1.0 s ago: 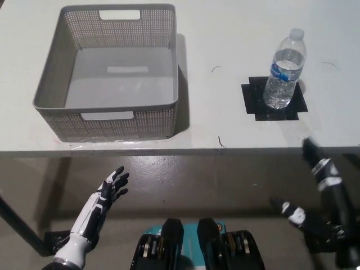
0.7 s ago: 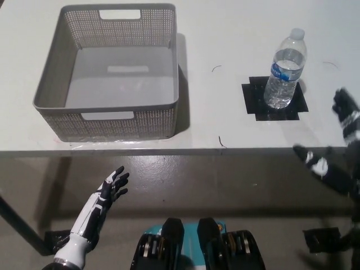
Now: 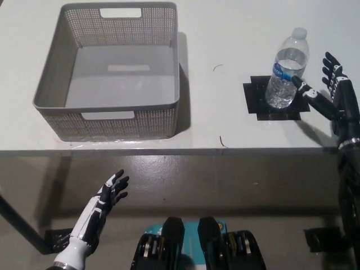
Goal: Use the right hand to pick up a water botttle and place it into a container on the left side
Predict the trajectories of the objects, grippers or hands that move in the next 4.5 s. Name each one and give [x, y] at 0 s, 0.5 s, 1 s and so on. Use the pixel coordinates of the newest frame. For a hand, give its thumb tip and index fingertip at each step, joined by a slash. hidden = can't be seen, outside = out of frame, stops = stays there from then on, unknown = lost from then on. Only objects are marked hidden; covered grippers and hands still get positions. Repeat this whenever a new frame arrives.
clear plastic water bottle: [286, 70] [286, 70] [273, 63] [261, 29] [170, 7] [119, 40] [141, 68] [138, 73] stops
left robot hand: [106, 185]/[123, 170] [107, 185]/[123, 170] [108, 185]/[124, 170] [109, 183]/[125, 169] [110, 183]/[127, 169] [112, 182]/[129, 167] [114, 182]/[132, 168] [114, 183]/[133, 169] [114, 186]/[132, 172] [112, 194]/[130, 180]
right robot hand: [293, 78]/[327, 53] [283, 76]/[310, 53] [256, 43]/[265, 37] [246, 7]/[254, 0] [154, 0]/[166, 0] [90, 12]/[105, 5] [117, 56]/[139, 26] [103, 50]/[136, 15] [128, 30]/[175, 10] [210, 105]/[249, 52]

